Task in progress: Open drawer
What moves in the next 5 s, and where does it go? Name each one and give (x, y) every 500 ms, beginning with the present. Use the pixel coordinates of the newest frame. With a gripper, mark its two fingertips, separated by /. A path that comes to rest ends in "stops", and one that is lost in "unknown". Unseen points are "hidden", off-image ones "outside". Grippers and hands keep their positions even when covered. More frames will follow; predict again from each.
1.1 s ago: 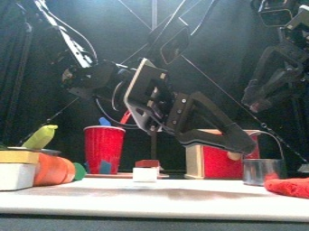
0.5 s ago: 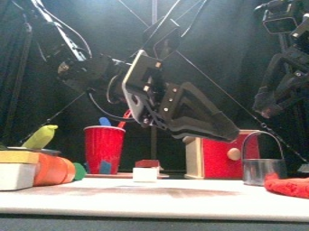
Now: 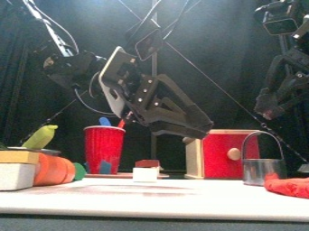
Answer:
robot's left gripper: (199, 126)/(202, 117) (181, 109)/(181, 95) (156, 106)/(153, 90) (173, 98)/(179, 84) (197, 111)/(211, 94) (203, 125)/(221, 105) (207, 138)/(226, 117) (213, 148)/(234, 126) (214, 153)/(235, 131) (215, 155)/(234, 133) (216, 158)/(232, 135)
robot's right gripper: (262, 102)/(272, 111) (258, 105)/(270, 113) (244, 98)/(257, 108) (231, 104)/(248, 112) (225, 87)/(240, 94) (223, 95)/(236, 101) (220, 114)/(221, 115) (219, 129)/(220, 129) (216, 132)/(216, 133) (213, 134)/(214, 135) (212, 135)/(213, 135)

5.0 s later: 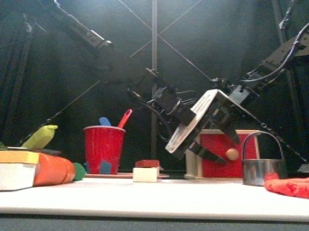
red drawer with wooden knob: (225, 155) (224, 155) (223, 155) (225, 155) (229, 155) (231, 155) stops
robot's left gripper: (215, 158)/(232, 135) (218, 158)/(230, 141) (218, 161)/(232, 143) (225, 161)/(239, 141) (228, 161)/(243, 140) (230, 160)/(246, 138) (231, 164)/(254, 133) (217, 155)/(241, 124) (208, 132)/(231, 101) (195, 113)/(214, 84) (168, 109)/(183, 82)
robot's right gripper: (212, 135)/(213, 136) (212, 135)/(213, 136) (212, 135)/(213, 136) (212, 135)/(213, 136) (212, 136)/(213, 136) (212, 135)/(213, 136) (212, 136)/(213, 136) (212, 136)/(213, 136) (211, 133)/(212, 134) (212, 103)/(213, 104) (215, 93)/(215, 95)

